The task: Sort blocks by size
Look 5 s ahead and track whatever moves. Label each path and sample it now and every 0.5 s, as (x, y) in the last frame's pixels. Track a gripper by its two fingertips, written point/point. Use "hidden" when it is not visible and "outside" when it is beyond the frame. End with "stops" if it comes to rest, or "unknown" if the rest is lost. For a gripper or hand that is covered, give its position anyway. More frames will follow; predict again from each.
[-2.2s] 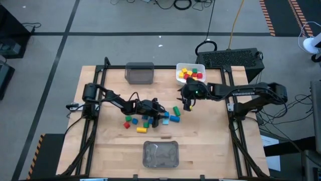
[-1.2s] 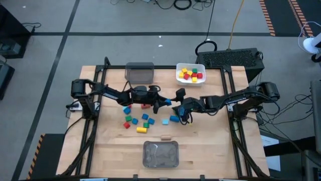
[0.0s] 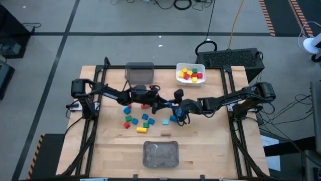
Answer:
blue cube: (169, 104) (175, 94) (183, 80) (190, 74) (193, 73) hidden hidden hidden hidden hidden hidden
robot's left gripper: (168, 102)/(169, 106) (165, 100)/(165, 104) (157, 99)/(159, 104) (148, 102)/(151, 107) (141, 107)/(144, 112) (135, 113)/(138, 117) (133, 117)/(137, 120) (134, 120)/(138, 122) (136, 121)/(140, 124) (136, 121)/(139, 123) (135, 118)/(136, 119)
robot's right gripper: (169, 105)/(169, 102) (175, 95)/(175, 91) (184, 79)/(185, 76) (189, 74)/(191, 71) (190, 74)/(193, 69) (185, 76)/(188, 71) (177, 78)/(180, 73) stops

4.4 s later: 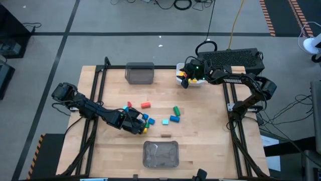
blue cube: hidden hidden hidden hidden (136, 121) (137, 121) (137, 120) (141, 118) (149, 114) (156, 112) (158, 111)
robot's left gripper: (136, 120)/(139, 123) (136, 119)/(137, 120) (136, 116)/(139, 119) (136, 118)/(141, 123) (138, 117)/(143, 122) (134, 117)/(139, 122) (134, 119)/(137, 122) (135, 116)/(138, 119) (149, 115)/(151, 118) (156, 109)/(157, 112) (158, 109)/(158, 113)
robot's right gripper: (176, 76)/(179, 71) (176, 76)/(179, 71) (176, 76)/(179, 71) (176, 76)/(179, 71) (176, 76)/(179, 71) (176, 76)/(179, 71) (176, 76)/(179, 71) (168, 93)/(168, 86) (166, 112)/(163, 105) (164, 116)/(161, 110) (160, 114)/(157, 108)

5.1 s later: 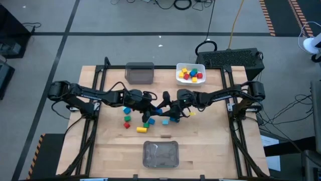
blue cube: (159, 111) (163, 101) (168, 91) (173, 82) (181, 75) (186, 71) hidden hidden hidden hidden (186, 71)
red cylinder: hidden hidden hidden (145, 106) (145, 106) (145, 106) (147, 106) (148, 107) (146, 102) (143, 87) (142, 76)
robot's left gripper: (158, 110)/(159, 113) (158, 110)/(159, 113) (155, 103)/(157, 107) (146, 100)/(149, 105) (140, 97)/(143, 102) (140, 99)/(142, 104) (143, 103)/(144, 108) (145, 106)/(146, 111) (145, 101)/(146, 104) (141, 88)/(143, 92) (138, 74)/(141, 78)
robot's right gripper: (159, 115)/(156, 109) (157, 114)/(155, 110) (162, 103)/(160, 100) (172, 81)/(172, 77) (181, 72)/(182, 68) (182, 74)/(183, 70) (177, 77)/(178, 72) (173, 82)/(174, 78) (172, 86)/(172, 81) (172, 93)/(172, 88) (174, 102)/(175, 98)

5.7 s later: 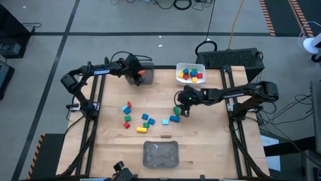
green cylinder: (177, 111) (177, 111) (177, 111) (177, 111) (177, 111) (177, 111) (177, 111) (177, 111) (176, 110) (176, 110) (171, 107)
blue cylinder: (175, 119) (175, 119) (175, 119) (175, 119) (175, 119) (175, 119) (175, 119) (175, 119) (173, 121) (170, 126) (170, 126)
robot's left gripper: (138, 74)/(140, 77) (139, 74)/(141, 78) (141, 72)/(143, 76) (156, 76)/(158, 81) (162, 84)/(163, 89) (162, 84)/(163, 90) (162, 85)/(163, 90) (160, 83)/(161, 88) (158, 84)/(159, 90) (158, 91)/(158, 97) (164, 103)/(162, 108)
robot's right gripper: (176, 106)/(177, 101) (176, 107)/(177, 102) (180, 106)/(182, 101) (181, 106)/(184, 103) (182, 110)/(185, 107) (180, 110)/(183, 107) (177, 107)/(180, 104) (175, 109)/(181, 105) (173, 113)/(178, 109) (173, 112)/(176, 109) (169, 109)/(170, 106)

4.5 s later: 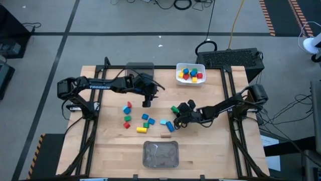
green cylinder: (176, 110) (171, 107) (169, 108) (169, 108) (169, 108) (167, 104) (158, 91) (148, 77) (142, 71) (139, 71) (139, 70)
robot's left gripper: (158, 91)/(158, 97) (164, 103)/(162, 108) (167, 103)/(164, 110) (168, 104)/(165, 112) (168, 106)/(166, 110) (166, 100)/(165, 104) (156, 85)/(156, 89) (146, 75)/(147, 79) (139, 70)/(141, 74) (139, 69)/(142, 74) (138, 68)/(142, 73)
robot's right gripper: (173, 112)/(176, 109) (169, 109)/(170, 106) (167, 110)/(168, 107) (166, 110)/(168, 107) (166, 111)/(167, 107) (167, 111)/(170, 105) (170, 115)/(174, 108) (171, 119)/(175, 112) (170, 120)/(175, 114) (168, 127)/(172, 120) (169, 129)/(173, 123)

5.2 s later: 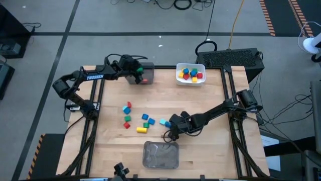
blue cylinder: (170, 125) (171, 121) (168, 109) (166, 102) (164, 98) (161, 94) (161, 93) (161, 92) (157, 83) (146, 70) (141, 68)
robot's left gripper: (140, 68)/(144, 73) (144, 68)/(147, 74) (154, 81)/(155, 87) (157, 83)/(158, 89) (159, 88)/(160, 94) (160, 89)/(160, 95) (161, 90)/(161, 95) (161, 90)/(162, 94) (157, 81)/(158, 85) (144, 68)/(147, 71) (141, 68)/(143, 70)
robot's right gripper: (170, 128)/(173, 123) (170, 124)/(172, 120) (167, 114)/(169, 110) (167, 100)/(169, 96) (163, 94)/(166, 90) (161, 95)/(163, 91) (161, 95)/(163, 91) (161, 95)/(163, 91) (163, 99)/(168, 93) (164, 106)/(168, 100) (161, 110)/(165, 104)

